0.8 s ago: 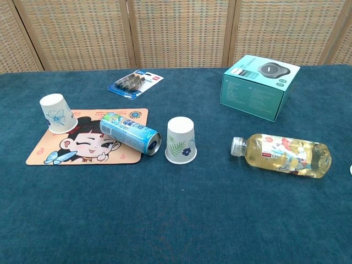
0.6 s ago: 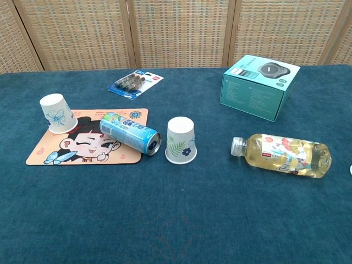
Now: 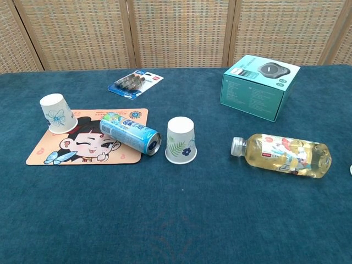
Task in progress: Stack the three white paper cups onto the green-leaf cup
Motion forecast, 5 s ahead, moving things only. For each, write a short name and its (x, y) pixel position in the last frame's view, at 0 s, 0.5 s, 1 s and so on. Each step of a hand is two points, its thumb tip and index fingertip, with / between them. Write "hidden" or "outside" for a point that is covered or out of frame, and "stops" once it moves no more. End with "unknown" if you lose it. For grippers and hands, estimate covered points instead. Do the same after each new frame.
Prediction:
white floral paper cup: (351, 169) (351, 169) (349, 166) (305, 116) (247, 91) (194, 103) (186, 109) (182, 124) (181, 136) stops
right robot hand: outside outside outside outside (255, 87)/(240, 67) (197, 100)/(183, 83) (188, 107)/(173, 91) (191, 114)/(158, 73) (244, 111)/(202, 47) outside outside
left robot hand: outside outside outside outside outside outside outside outside outside (1, 108)/(23, 47) (20, 110)/(41, 60)

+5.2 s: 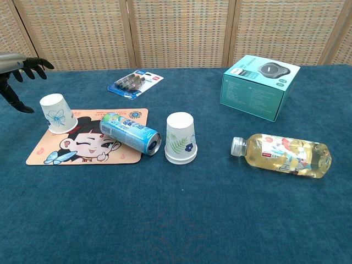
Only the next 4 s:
white floral paper cup: (58, 114) (61, 111) (75, 99) (126, 86) (167, 96) (178, 101) (177, 110) (181, 133) (181, 133)
left robot hand: (34, 112)/(53, 68) (54, 111)/(65, 92) (68, 99)/(78, 80) (114, 86)/(131, 63) (156, 96)/(176, 73) (168, 101)/(188, 78) (166, 105)/(190, 76) (138, 106)/(169, 46) (32, 101)/(51, 28)

